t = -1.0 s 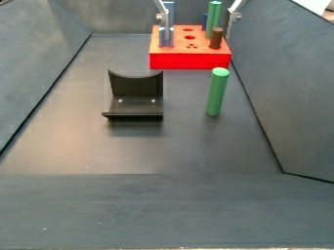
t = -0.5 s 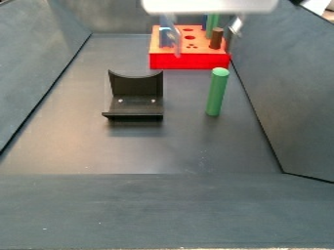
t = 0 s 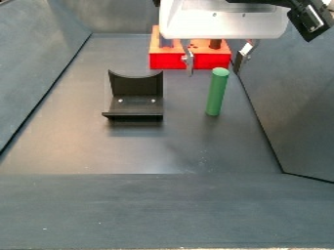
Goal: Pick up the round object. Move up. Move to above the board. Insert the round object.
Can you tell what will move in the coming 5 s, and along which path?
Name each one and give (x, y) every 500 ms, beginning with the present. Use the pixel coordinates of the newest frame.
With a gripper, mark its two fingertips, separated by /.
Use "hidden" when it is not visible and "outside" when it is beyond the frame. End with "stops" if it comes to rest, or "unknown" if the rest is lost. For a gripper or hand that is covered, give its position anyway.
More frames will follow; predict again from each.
green round peg: (217, 92) (217, 92) (217, 92) (215, 90) (218, 81) (220, 73) (220, 52) (220, 24) (223, 4) (214, 1) hidden
gripper: (192, 74)/(233, 72) (197, 83)/(234, 81) (205, 87)/(228, 86) (207, 87)/(224, 86) (208, 87)/(225, 86) (210, 71)/(227, 71) (210, 48)/(228, 47) (210, 15)/(229, 15) outside outside outside

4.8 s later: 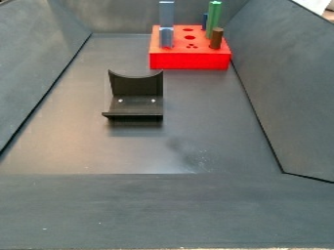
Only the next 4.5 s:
green round peg: hidden hidden hidden (187, 2) (188, 9) (188, 15) (191, 19) (191, 21) (192, 21) (194, 20)
gripper: outside outside outside outside (183, 0)/(194, 3) (183, 12)/(193, 15) (187, 13)/(196, 15) stops

